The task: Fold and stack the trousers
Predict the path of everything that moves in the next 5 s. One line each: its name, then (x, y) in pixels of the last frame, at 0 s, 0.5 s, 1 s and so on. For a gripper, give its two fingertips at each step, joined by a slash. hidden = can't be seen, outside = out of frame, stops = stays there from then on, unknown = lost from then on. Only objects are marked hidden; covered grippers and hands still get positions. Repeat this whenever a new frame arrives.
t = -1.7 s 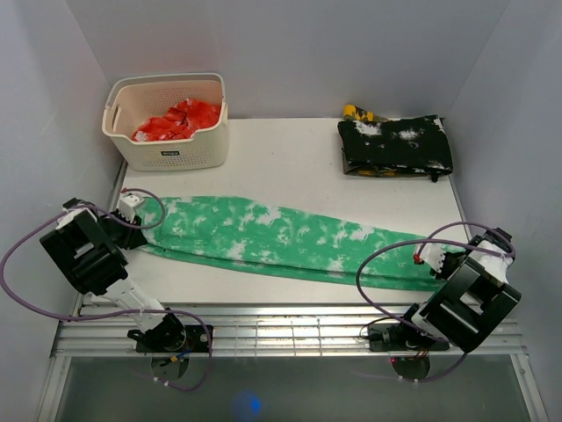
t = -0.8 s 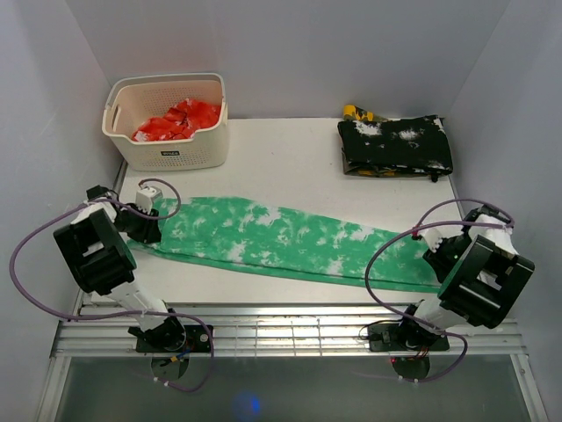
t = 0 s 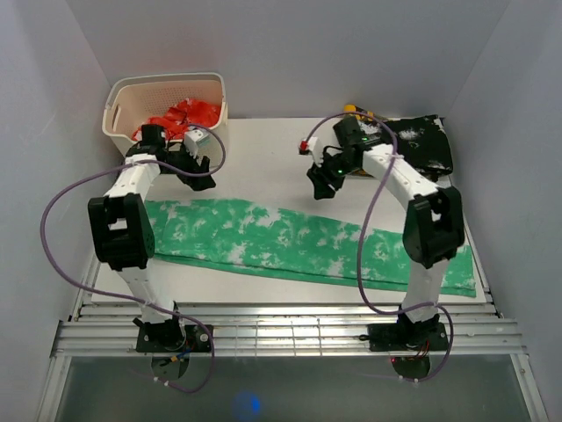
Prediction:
green tie-dye trousers: (286, 245) (286, 246) (286, 246) (286, 246) (286, 247) (286, 250) (286, 255) stops
robot's left gripper: (203, 173)/(215, 185) (227, 195)/(229, 197) (227, 197)/(227, 197) (226, 197)/(226, 197) (216, 176)/(228, 186) (210, 164)/(223, 171) (216, 183)/(229, 191) (228, 204)/(239, 215) (241, 217)/(246, 222) (243, 222)/(247, 225) (241, 217)/(249, 223)
robot's right gripper: (315, 198)/(319, 188) (267, 206)/(274, 197) (257, 218)/(257, 218) (252, 213)/(258, 205) (258, 212)/(260, 209) (255, 222)/(255, 222) (251, 240)/(251, 240) (257, 238)/(257, 238) stops

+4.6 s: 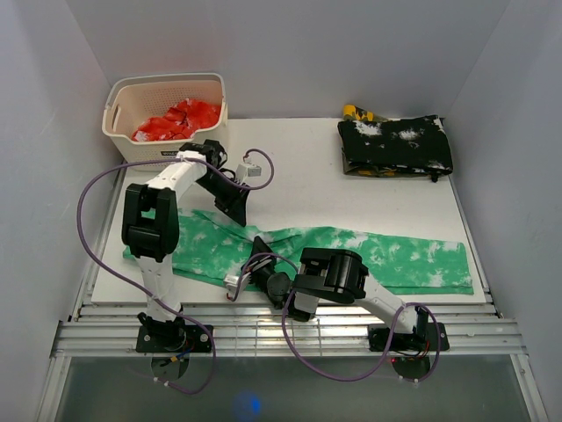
green tie-dye trousers: (288, 258) (288, 258) (288, 258) (288, 258) (289, 256) (286, 249) (279, 241) (277, 238) stops
robot's left gripper: (243, 222)/(247, 225) (241, 217)/(249, 223) (240, 223)/(249, 229) (243, 232)/(243, 232) (244, 221)/(244, 221) (236, 202)/(236, 202) (219, 175)/(236, 191) (174, 180)/(192, 187) (177, 230)/(192, 232) (176, 227)/(192, 228) (173, 225)/(190, 226)
robot's right gripper: (258, 239)/(258, 239) (258, 240)/(258, 240) (258, 240)/(258, 240) (258, 240)/(258, 240) (258, 240)/(258, 240) (268, 246)/(270, 225) (319, 251)/(328, 226) (400, 239)/(414, 230) (444, 236)/(453, 235) (444, 248)/(452, 249) (446, 250)/(446, 250)

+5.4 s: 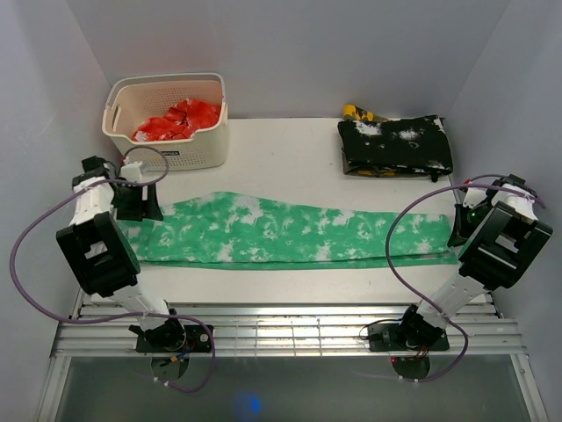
robot's left gripper: (143, 219)/(163, 218) (109, 246)/(131, 242) (199, 227)/(205, 237) (200, 242)/(203, 257) (194, 248)/(195, 261) (195, 254)/(195, 265) (194, 258)/(194, 258) (185, 235)/(185, 235) (185, 250)/(185, 250) (180, 246)/(185, 261) (174, 227)/(193, 229)
robot's right gripper: (450, 246)/(450, 246) (454, 241)/(454, 241) (455, 240)/(455, 240) (456, 241)/(456, 241) (457, 242)/(457, 242) (457, 242)/(457, 242) (457, 242)/(457, 242) (461, 233)/(461, 233) (459, 252)/(459, 252) (455, 249)/(472, 250) (422, 238)/(434, 236)

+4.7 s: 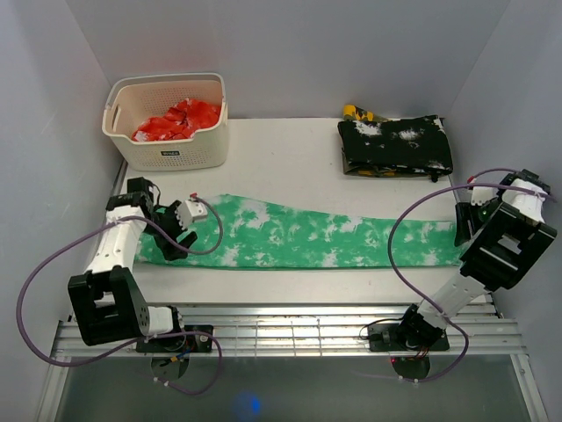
green tie-dye trousers: (286, 236) (286, 236) (287, 236) (288, 236) (292, 235) (299, 233) (305, 232) (293, 231) (273, 230) (265, 229) (262, 230)
robot's left gripper: (178, 235)/(187, 255) (169, 232)/(189, 232) (128, 218)/(153, 216) (173, 233)/(194, 235) (156, 225)/(179, 225) (156, 225)/(179, 226) (151, 215)/(176, 218) (169, 240)/(185, 241) stops
robot's right gripper: (456, 244)/(474, 245) (420, 244)/(432, 243) (428, 245)/(443, 244) (438, 216)/(464, 215) (440, 243)/(463, 247) (430, 250)/(438, 253) (463, 230)/(464, 230) (397, 200)/(397, 199) (308, 216)/(309, 216) (281, 227)/(281, 227) (272, 231)/(272, 231)

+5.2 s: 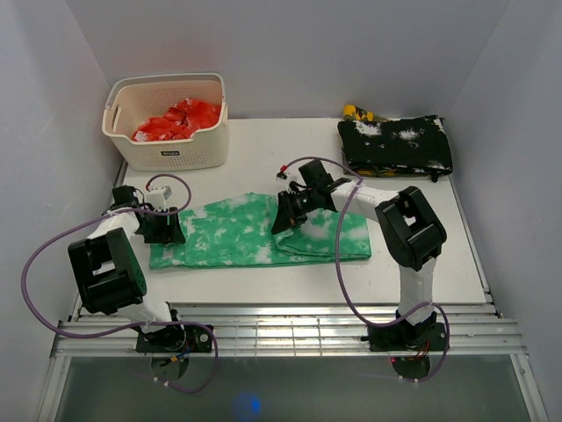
robot's left gripper: (169, 241)/(185, 240) (168, 241)/(185, 240) (175, 217)/(192, 221) (245, 221)/(253, 225) (267, 242)/(273, 240) (261, 223)/(272, 227) (261, 239)/(273, 235) (257, 221)/(268, 224) (231, 228)/(246, 228) (223, 229)/(238, 228) (216, 225)/(230, 223)
robot's right gripper: (272, 232)/(272, 232) (264, 234)/(267, 234) (270, 223)/(280, 219) (330, 234)/(335, 235) (347, 239)/(352, 242) (361, 232)/(367, 232) (352, 255)/(356, 257) (367, 231)/(374, 233) (364, 207)/(375, 211) (362, 210)/(362, 211) (369, 220)/(378, 225)

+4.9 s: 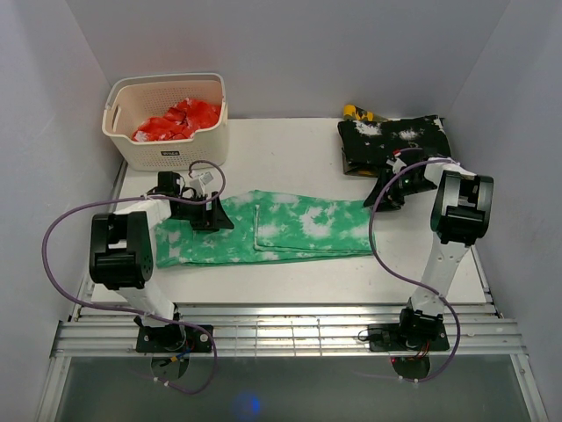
green tie-dye trousers: (265, 229) (265, 229) (301, 223) (315, 217) (305, 219) (295, 222) (291, 225) (288, 225) stops
robot's left gripper: (220, 228)/(234, 226) (185, 224)/(200, 217) (157, 236)/(173, 229) (209, 236)/(220, 232) (231, 235)/(233, 234) (239, 232)/(239, 232) (239, 231)/(239, 231) (240, 231)/(240, 231) (240, 232)/(240, 232) (235, 233)/(241, 228) (193, 217)/(203, 210)
robot's right gripper: (364, 205)/(372, 210) (366, 230)/(372, 235) (397, 215)/(397, 215) (405, 183)/(405, 183) (333, 184)/(333, 184) (275, 204)/(275, 204) (253, 217)/(253, 217) (239, 223)/(239, 223) (235, 236)/(235, 236) (234, 237)/(235, 238) (229, 205)/(242, 206)

